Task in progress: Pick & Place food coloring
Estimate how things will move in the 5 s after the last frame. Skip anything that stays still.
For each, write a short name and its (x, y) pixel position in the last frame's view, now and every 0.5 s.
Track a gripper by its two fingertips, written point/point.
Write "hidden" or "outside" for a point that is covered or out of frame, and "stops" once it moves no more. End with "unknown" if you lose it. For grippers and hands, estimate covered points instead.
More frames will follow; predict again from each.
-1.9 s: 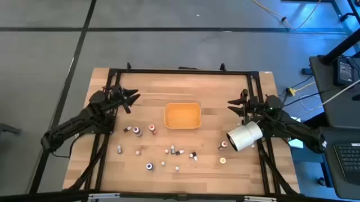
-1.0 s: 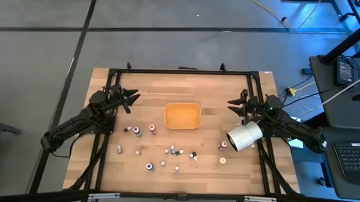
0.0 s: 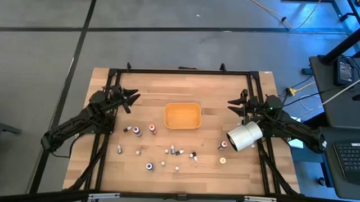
robot's left gripper: (139, 91)/(140, 95) (139, 91)/(140, 95) (139, 91)/(140, 95) (139, 91)/(140, 95) (139, 91)/(140, 95) (139, 91)/(140, 95) (138, 90)/(140, 94) (140, 93)/(141, 98) (141, 97)/(142, 102) (141, 97)/(142, 102) (141, 96)/(142, 105)
robot's right gripper: (228, 107)/(228, 102) (228, 107)/(228, 102) (228, 107)/(228, 102) (228, 107)/(228, 102) (228, 107)/(228, 102) (228, 107)/(228, 102) (228, 107)/(228, 102) (228, 107)/(228, 102) (228, 103)/(228, 99) (228, 99)/(229, 95) (228, 99)/(229, 95)

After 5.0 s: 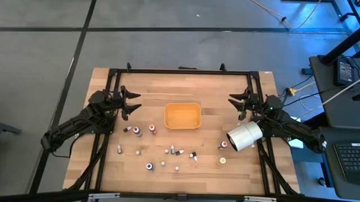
red food coloring bottle: (153, 130) (153, 130) (153, 130) (153, 130) (153, 130) (153, 130) (153, 129) (156, 125) (166, 116) (176, 108) (174, 105)
robot's left gripper: (141, 96)/(142, 105) (138, 95)/(136, 105) (150, 103)/(147, 113) (157, 115)/(155, 125) (155, 122)/(154, 132) (153, 123)/(152, 132) (154, 126)/(153, 130) (157, 124)/(156, 128) (164, 109)/(164, 113) (174, 106)/(174, 110) (173, 104)/(174, 108)

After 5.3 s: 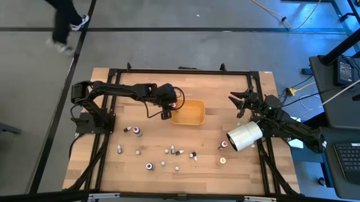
robot's left gripper: (173, 104)/(174, 108) (174, 103)/(174, 108) (174, 103)/(174, 108) (168, 98)/(169, 103) (163, 107)/(163, 112) stops
robot's right gripper: (229, 97)/(230, 93) (229, 97)/(230, 93) (229, 97)/(230, 93) (229, 97)/(230, 93) (229, 97)/(230, 93) (238, 102)/(238, 89) (225, 118)/(219, 104) (217, 138)/(213, 124) (221, 153)/(217, 140) (225, 151)/(222, 138) (222, 152)/(220, 139)

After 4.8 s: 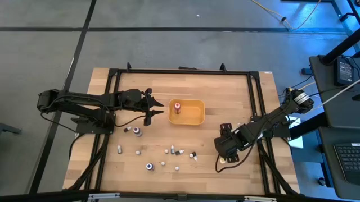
robot's right gripper: (224, 151)/(221, 139) (221, 153)/(219, 140) (220, 152)/(218, 139) (224, 151)/(222, 138) (224, 151)/(222, 139) (224, 148)/(223, 141) (224, 144)/(224, 140) (202, 116)/(202, 111) (190, 110)/(189, 105) (185, 109)/(185, 104) (185, 109)/(185, 104)

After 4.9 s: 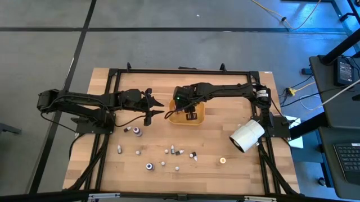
purple food coloring bottle: (137, 132) (137, 132) (137, 132) (137, 132) (137, 132) (137, 132) hidden hidden hidden hidden (159, 118)
robot's left gripper: (164, 106)/(164, 112) (164, 106)/(164, 112) (164, 106)/(164, 112) (164, 106)/(164, 112) (165, 106)/(165, 112) (156, 114)/(155, 122) (142, 123)/(143, 131) (134, 124)/(136, 132) (134, 125)/(136, 133) (135, 125)/(135, 129) (155, 108)/(156, 112)
robot's right gripper: (186, 109)/(185, 105) (185, 109)/(184, 104) (184, 105)/(183, 100) (194, 115)/(195, 109) (199, 116)/(200, 110) stops

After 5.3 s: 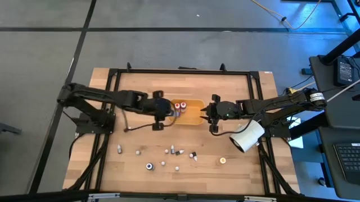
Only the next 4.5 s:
robot's right gripper: (200, 117)/(201, 111) (200, 117)/(201, 111) (200, 117)/(201, 111) (199, 116)/(200, 110) (212, 139)/(209, 132) (221, 164)/(218, 158) (222, 166)/(219, 160) (224, 163)/(221, 158) stops

